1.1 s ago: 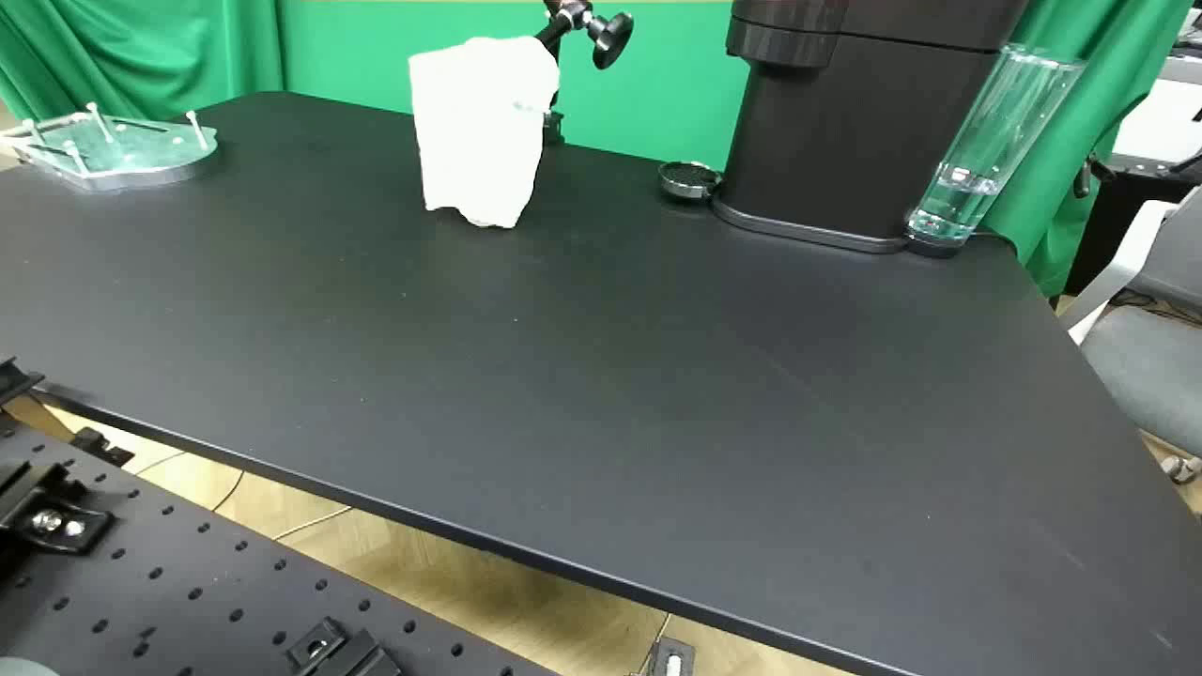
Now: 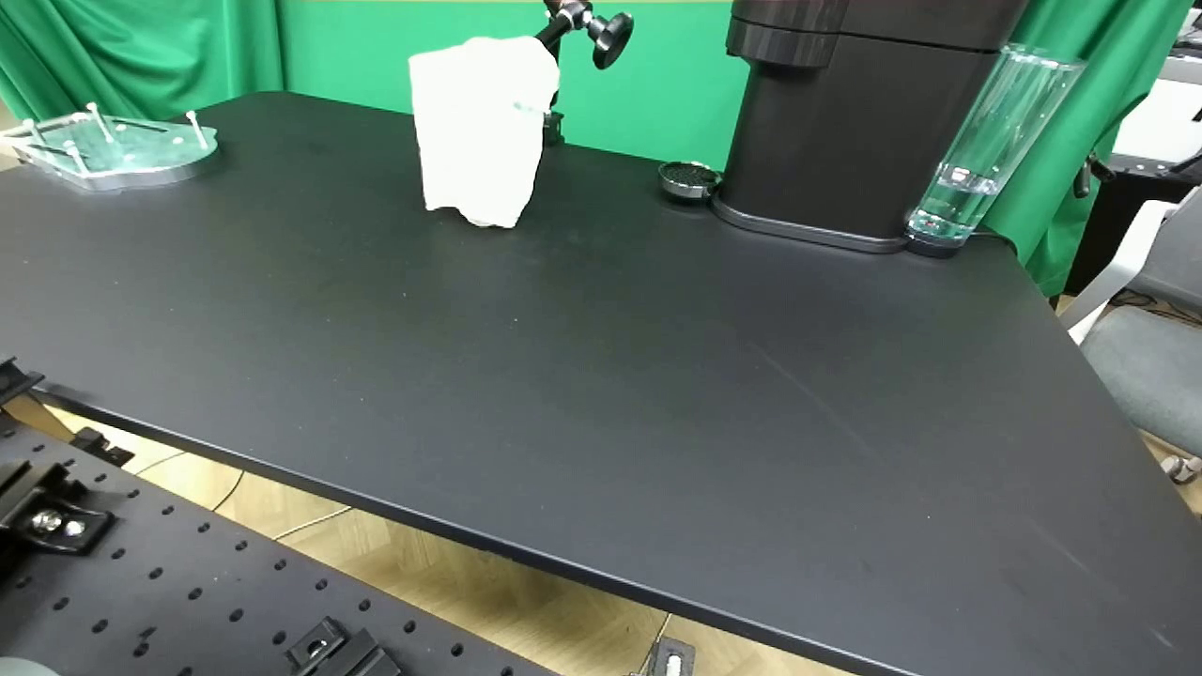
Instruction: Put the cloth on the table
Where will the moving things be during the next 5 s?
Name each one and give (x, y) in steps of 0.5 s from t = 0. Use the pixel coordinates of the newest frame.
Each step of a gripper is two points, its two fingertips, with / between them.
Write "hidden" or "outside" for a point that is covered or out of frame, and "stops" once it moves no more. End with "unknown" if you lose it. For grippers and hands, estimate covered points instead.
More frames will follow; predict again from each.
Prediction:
white cloth: (481, 128) (481, 128) (481, 128) (481, 128) (483, 129) (484, 129) (478, 138) (469, 150) (459, 162) (467, 168) (488, 167)
black gripper: outside outside outside (397, 33)/(457, 48) (407, 48)/(446, 62) (416, 63)/(435, 76) (418, 91)/(432, 104) (418, 125)/(431, 139) (417, 160)/(430, 175) (463, 171)/(458, 198) (521, 169)/(506, 191)

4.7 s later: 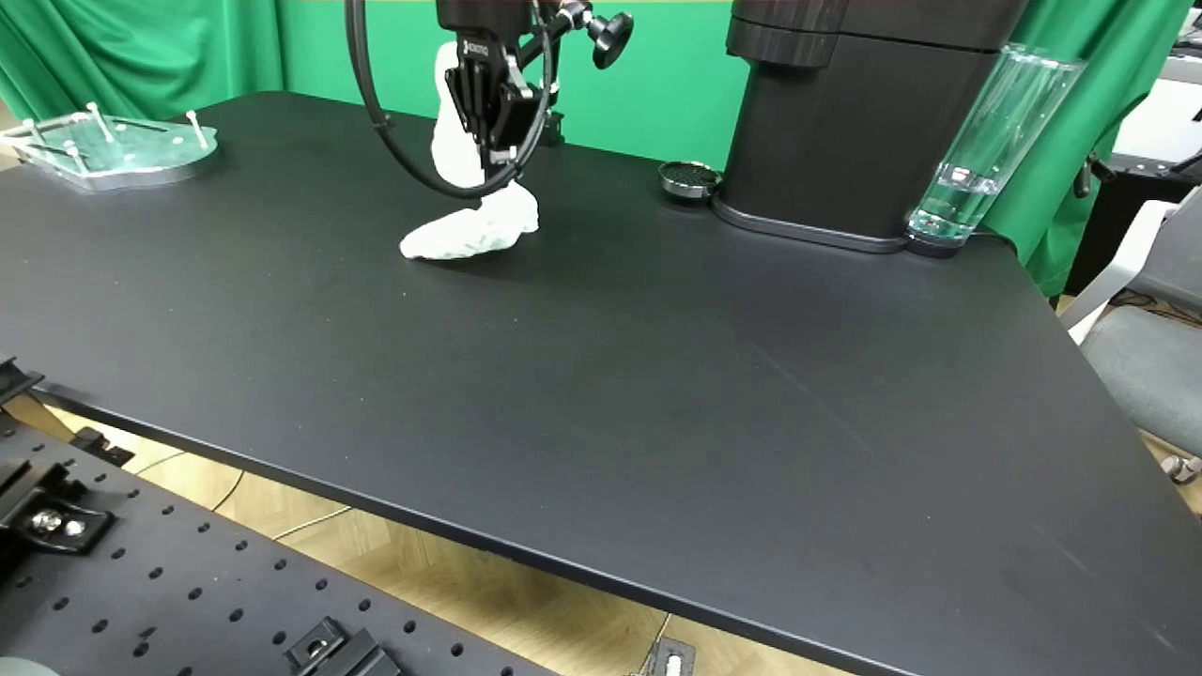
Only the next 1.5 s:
white cloth: (473, 169) (501, 166) (550, 203) (594, 240)
black gripper: (492, 173)/(475, 207) (545, 166)/(533, 177) (566, 155)/(553, 161) (577, 145)/(562, 150)

